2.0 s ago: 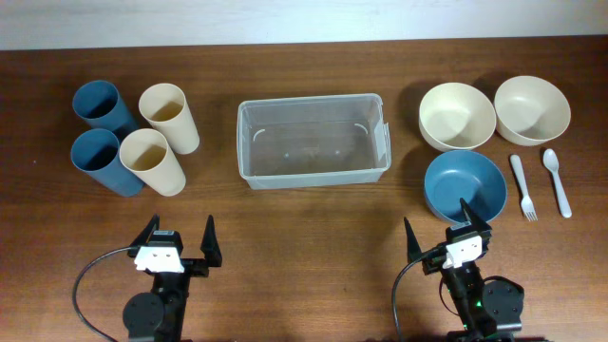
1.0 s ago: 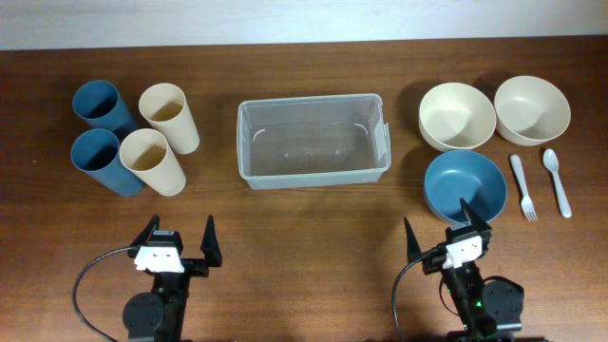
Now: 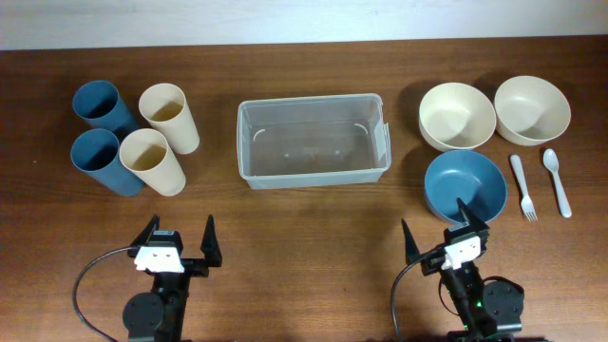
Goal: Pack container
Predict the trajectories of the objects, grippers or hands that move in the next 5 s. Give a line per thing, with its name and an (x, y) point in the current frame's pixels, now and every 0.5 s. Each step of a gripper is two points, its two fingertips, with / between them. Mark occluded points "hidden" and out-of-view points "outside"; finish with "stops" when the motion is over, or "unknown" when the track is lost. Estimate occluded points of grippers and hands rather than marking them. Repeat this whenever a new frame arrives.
blue bowl: (465, 187) (465, 187) (465, 187) (465, 187) (465, 187) (465, 187) (465, 185) (465, 177) (462, 170) (457, 154) (431, 128)
cream bowl: (457, 117) (457, 117) (457, 117) (457, 117) (457, 117) (457, 117) (457, 114) (456, 105) stops
robot's right gripper: (403, 220)/(451, 202) (414, 214)/(467, 194) (433, 171)/(489, 152) (508, 176)/(544, 214) (490, 183)/(515, 222) (481, 186)/(506, 222) (483, 198)/(493, 211) (483, 212)/(483, 212) (480, 205)/(480, 205) (482, 182)/(482, 182) (453, 142)/(453, 142)

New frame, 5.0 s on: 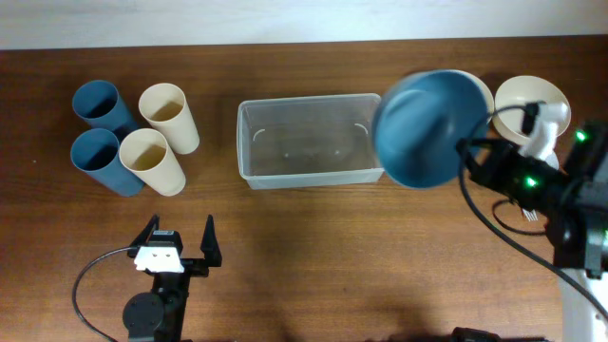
blue bowl: (431, 128) (364, 121) (328, 124) (322, 128) (321, 133) (321, 138) stops
robot's right gripper: (453, 142)/(453, 142) (395, 130)/(395, 130) (357, 133)/(358, 133) (355, 137)/(355, 138) (353, 139)/(356, 140) (352, 138)/(357, 141) (354, 127)/(361, 130) (450, 83)/(480, 108) (458, 99)/(480, 131) (449, 115)/(467, 147) (447, 126)/(459, 148)

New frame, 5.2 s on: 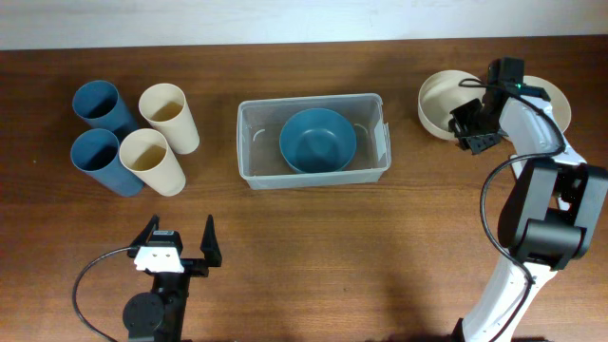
cream bowl: (456, 105) (444, 72) (419, 53) (347, 89) (319, 119) (317, 127) (316, 133) (316, 138) stops
robot's right gripper: (451, 133)/(456, 141) (446, 130)/(446, 130) (450, 65)/(450, 65) (379, 102)/(379, 102) (354, 121)/(354, 121) (350, 127)/(350, 127) (349, 132)/(350, 132) (344, 132)/(356, 133) (373, 67)/(413, 77) (529, 78)/(564, 116) (542, 121)/(568, 160)

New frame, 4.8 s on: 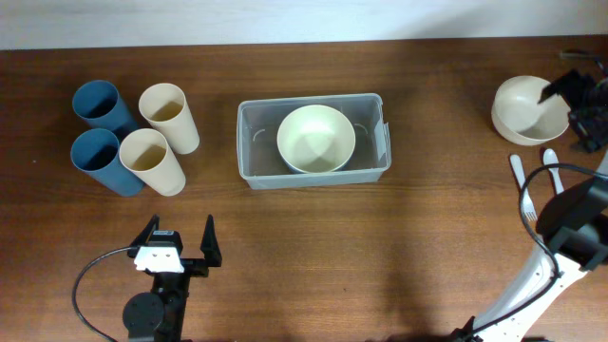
cream bowl: (531, 110) (531, 110) (531, 110) (531, 110) (531, 110) (531, 110) (526, 110) (499, 97) (455, 52) (356, 97) (315, 119)
robot's right gripper: (541, 107)/(569, 145) (533, 126)/(557, 163) (527, 124)/(551, 159) (510, 115)/(536, 148) (514, 114)/(536, 149) (517, 121)/(538, 154) (522, 131)/(530, 144) (518, 133)/(518, 133) (468, 64)/(468, 64) (368, 108)/(368, 108) (344, 119)/(347, 119)

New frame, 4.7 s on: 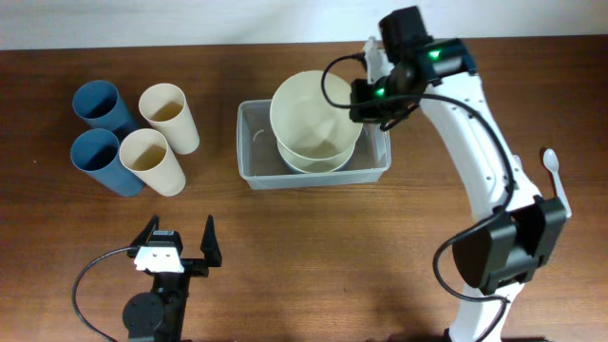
cream bowl: (316, 115) (313, 122) (311, 128) (313, 134) stops
robot's left gripper: (158, 217)/(209, 216) (158, 217)/(209, 216) (158, 217)/(209, 216) (158, 217)/(209, 216) (158, 217)/(209, 216) (158, 217)/(209, 216) (158, 217)/(209, 216) (158, 217)/(209, 216) (165, 214)/(215, 217) (163, 199)/(217, 209) (183, 162)/(235, 188)
robot's right gripper: (351, 116)/(351, 116) (343, 121)/(346, 122) (342, 122)/(346, 122) (340, 121)/(354, 122) (348, 118)/(373, 122) (451, 65)/(496, 79) (549, 84)/(594, 117) (549, 111)/(588, 146) stops

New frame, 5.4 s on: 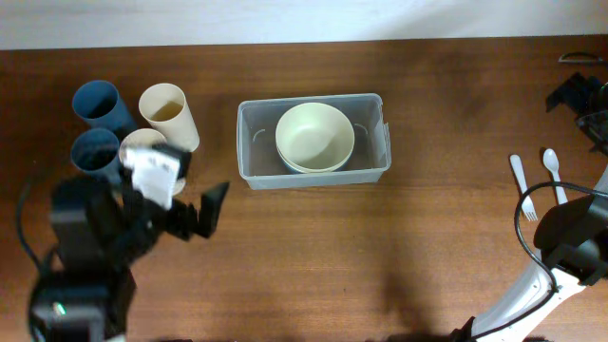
robot's left gripper: (172, 158)/(225, 180) (176, 144)/(225, 157) (175, 161)/(224, 168) (173, 165)/(222, 170) (165, 161)/(214, 163) (151, 148)/(202, 149) (151, 149)/(202, 151) (148, 157)/(197, 156) (154, 161)/(202, 160) (169, 163)/(191, 162) (181, 167)/(181, 167)

